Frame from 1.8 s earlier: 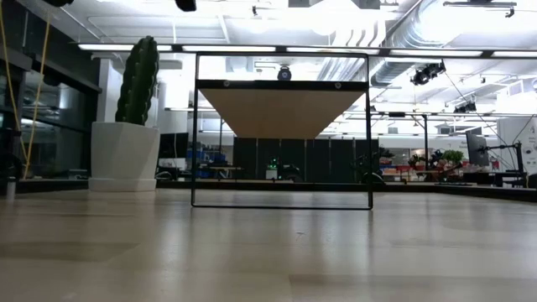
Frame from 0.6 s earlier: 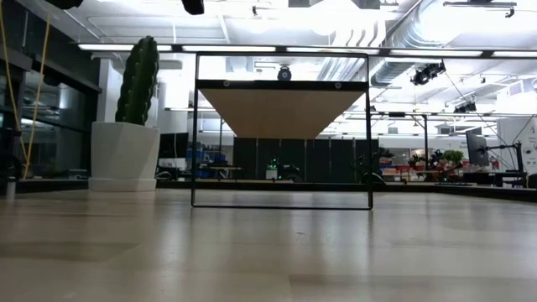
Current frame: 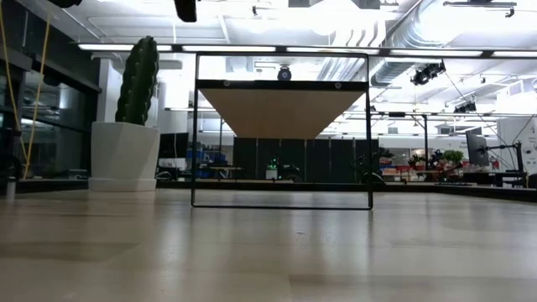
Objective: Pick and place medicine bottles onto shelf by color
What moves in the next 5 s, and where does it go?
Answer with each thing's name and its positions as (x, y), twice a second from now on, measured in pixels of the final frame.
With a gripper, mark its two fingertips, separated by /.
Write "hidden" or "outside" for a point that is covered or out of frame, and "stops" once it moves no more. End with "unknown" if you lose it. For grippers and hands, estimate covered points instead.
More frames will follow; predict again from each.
robot's left gripper: outside (238, 10)/outside (238, 25)/(240, 14) (239, 23)/(239, 11) (237, 23)/(236, 10) (234, 24)/(232, 11) (234, 23)/(232, 10) (234, 24)/(233, 11) (234, 24)/(233, 10) (235, 23)/(233, 10) (240, 15)/(238, 1)
robot's right gripper: outside outside outside/(283, 12) outside/(282, 2) outside/(281, 0) outside outside outside outside stops

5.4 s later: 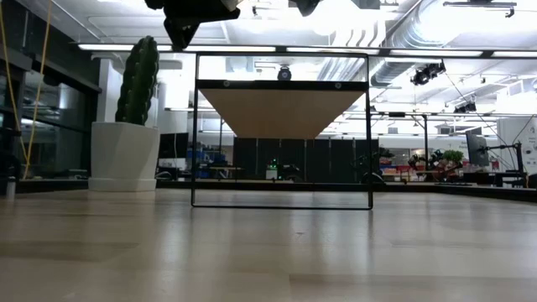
pale translucent packet: (233, 2) (234, 2) (243, 5) (288, 15) hidden hidden hidden hidden hidden hidden hidden
robot's left gripper: (240, 14)/(238, 0) (240, 15)/(239, 2) (242, 14)/outside outside outside outside outside outside outside outside outside
robot's right gripper: outside outside outside outside/(298, 6) outside outside outside outside outside outside outside

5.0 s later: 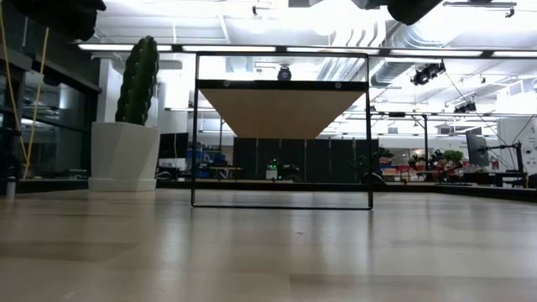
pale translucent packet: hidden hidden hidden (268, 11) (250, 55) hidden hidden hidden hidden hidden hidden
robot's left gripper: outside outside outside (270, 5)/outside (251, 58)/(256, 55) (249, 91)/(253, 89) (250, 104)/(254, 104) (249, 105)/(254, 105) (248, 105)/(256, 104) (240, 87)/(251, 85) (239, 24)/(246, 8)
robot's right gripper: outside outside (304, 5)/(308, 11) (388, 57)/(392, 58) (387, 69)/(394, 76) stops

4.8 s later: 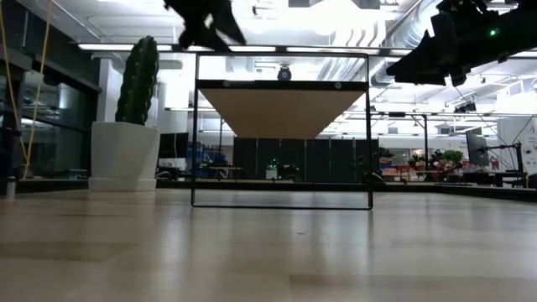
robot's left gripper: (235, 56)/(246, 47) (212, 1)/outside (172, 9)/outside (148, 43)/(135, 26) (137, 56)/(137, 56) stops
robot's right gripper: (386, 72)/(393, 79) (386, 72)/(393, 79) (386, 71)/(393, 79) (386, 72)/(393, 79) (390, 65)/(397, 75) (427, 48)/(427, 50) (421, 42)/(421, 42) (422, 48)/(422, 48) (417, 75)/(417, 75) stops

